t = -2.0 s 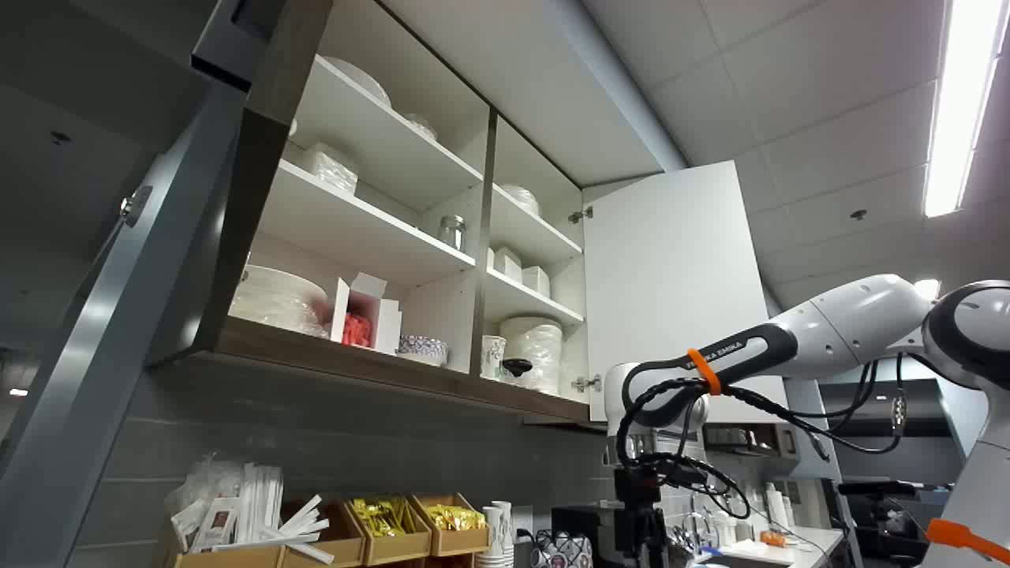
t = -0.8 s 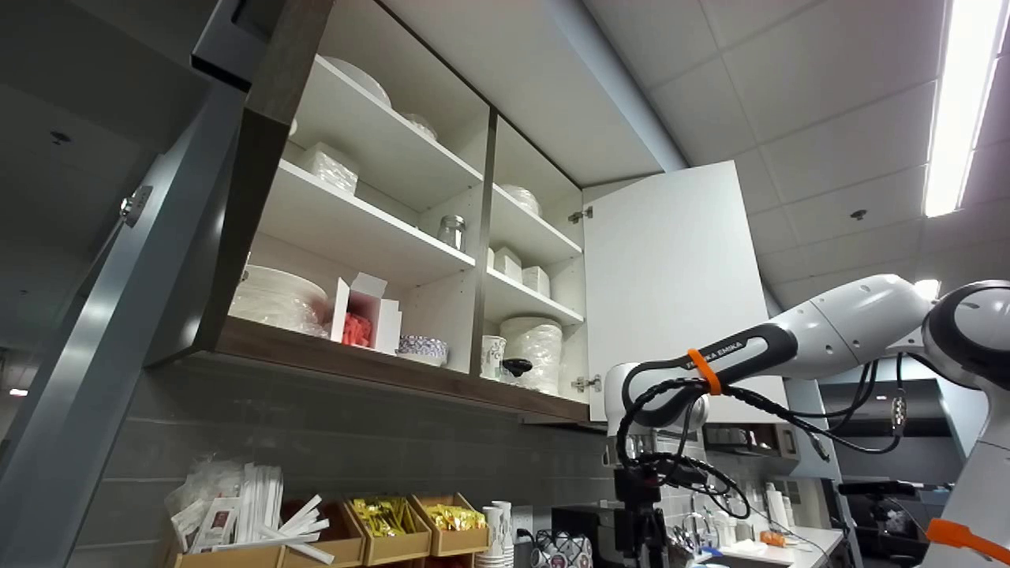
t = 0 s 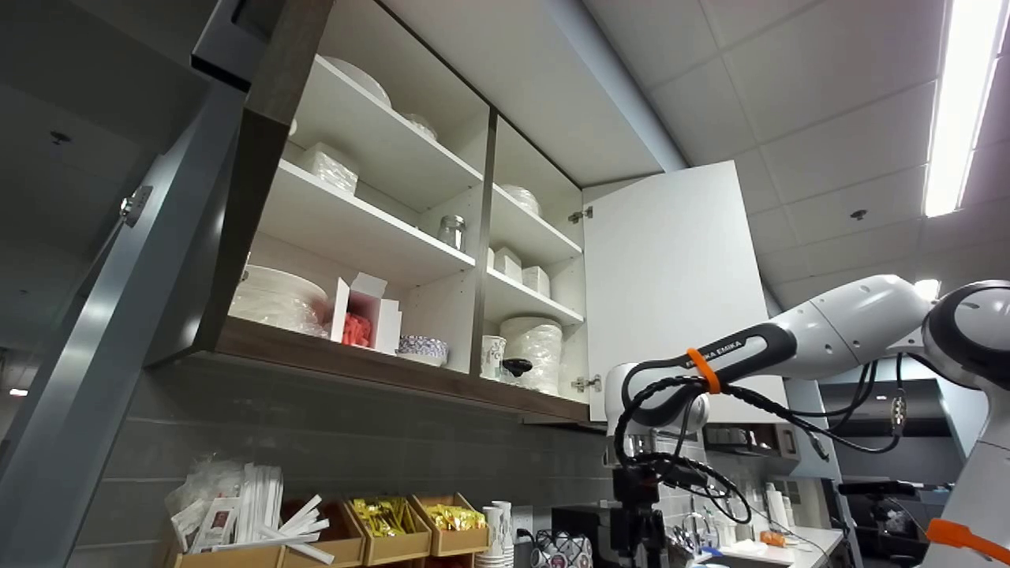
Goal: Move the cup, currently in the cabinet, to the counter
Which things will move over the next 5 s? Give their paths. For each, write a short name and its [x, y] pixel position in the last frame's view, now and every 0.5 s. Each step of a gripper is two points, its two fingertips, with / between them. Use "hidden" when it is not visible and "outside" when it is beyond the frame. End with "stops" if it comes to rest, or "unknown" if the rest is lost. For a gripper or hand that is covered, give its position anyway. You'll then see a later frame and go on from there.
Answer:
gripper: outside outside outside outside [639, 479]/[605, 475] [631, 460]/[599, 456] [628, 436]/[597, 429] [614, 376]/[587, 370] [582, 356]/[558, 348] [573, 355]/[549, 346] [570, 342]/[547, 335]

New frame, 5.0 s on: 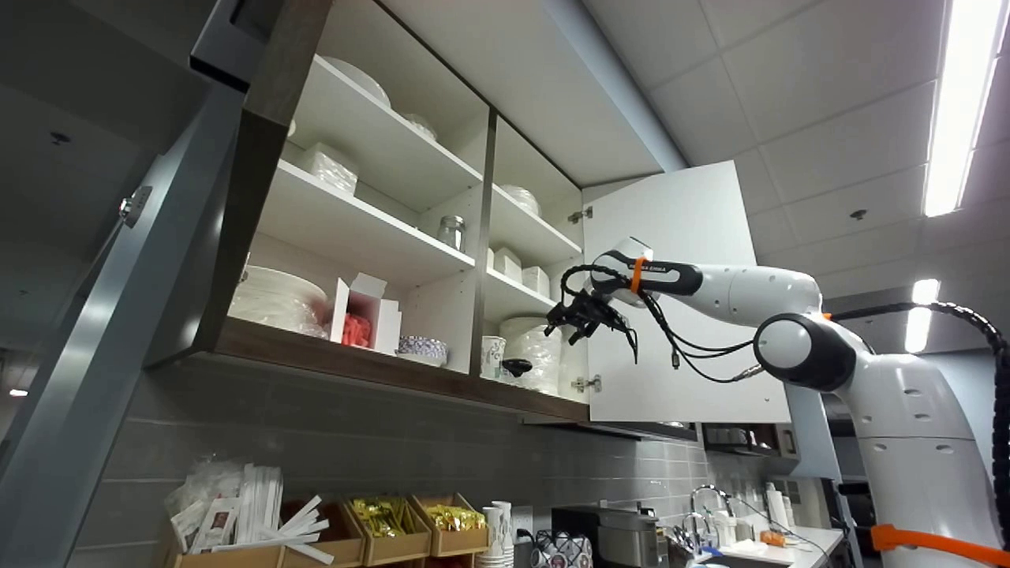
gripper: [570, 342]/[547, 335] [554, 343]/[533, 335] [539, 346]/[519, 335] [532, 350]/[511, 338] [525, 355]/[504, 343] [521, 357]/[501, 345] [522, 341]/[503, 329] [520, 347]/[500, 335] [517, 346]/[500, 337] [511, 360]/[506, 358] [518, 358]/[505, 353]

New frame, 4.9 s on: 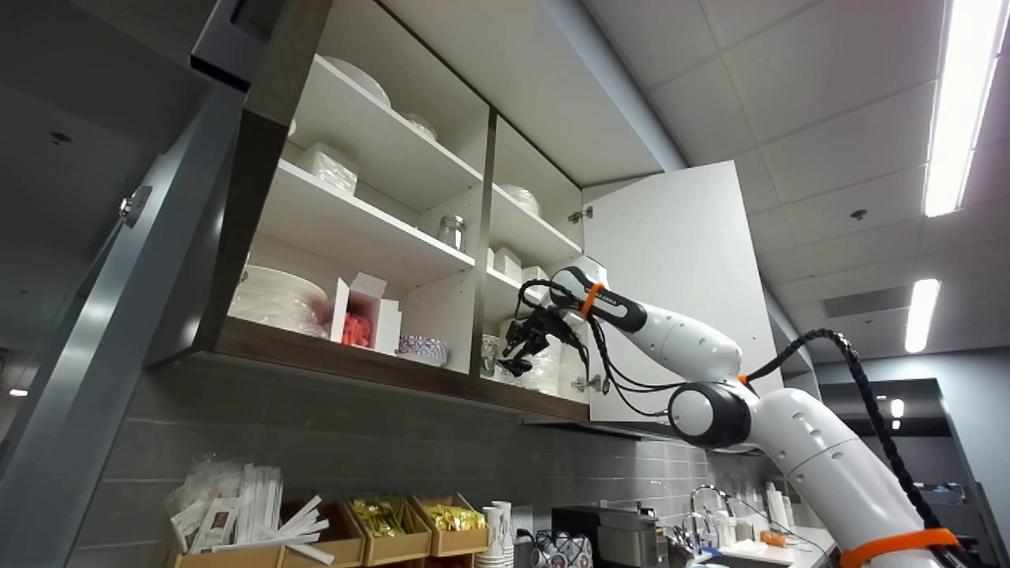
patterned paper cup: [486, 357] [486, 357] [486, 357] [488, 357] [489, 357] [491, 357] [491, 357] [493, 355] [503, 352] [512, 355] [519, 363]
gripper: [516, 360]/[505, 355] [529, 345]/[507, 335] [527, 341]/[505, 331] [519, 345]/[497, 336] [515, 350]/[493, 341] [515, 353]/[493, 345] [514, 352]/[498, 347] [508, 355]/[505, 354] [515, 350]/[513, 349] [533, 339]/[532, 338] [537, 348]/[536, 347]

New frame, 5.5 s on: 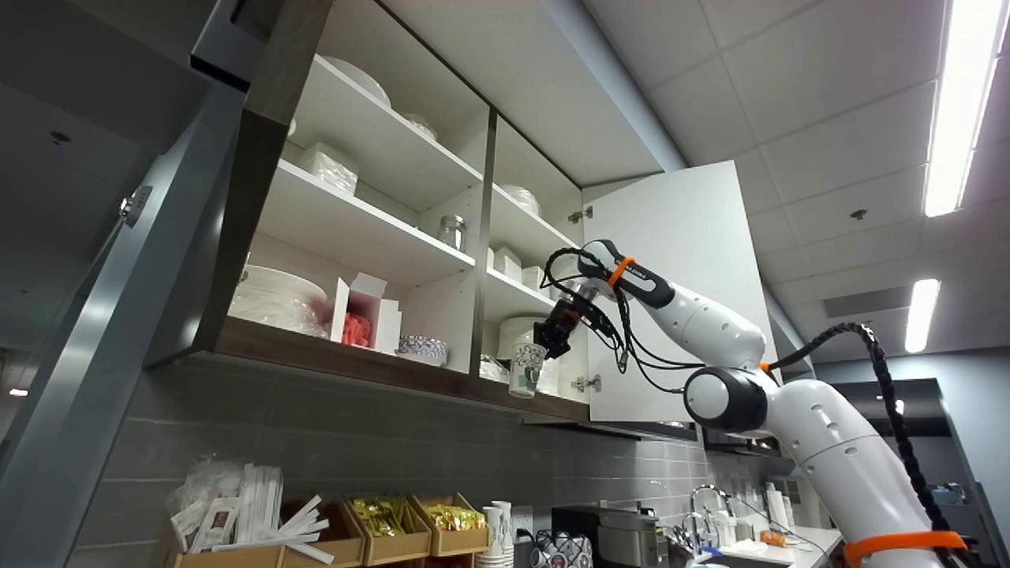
patterned paper cup: [526, 371] [519, 383] [533, 393] [555, 417] [548, 440] [542, 464] [514, 476] [493, 484] [468, 511] hidden hidden
gripper: [536, 367]/[535, 366] [528, 380]/[527, 379] [540, 389]/[539, 388] [580, 404]/[578, 404] [594, 427]/[593, 428] [557, 450]/[556, 451] [518, 459]/[517, 459] [500, 470]/[499, 470] [488, 482]/[486, 482] [444, 545]/[442, 546] outside

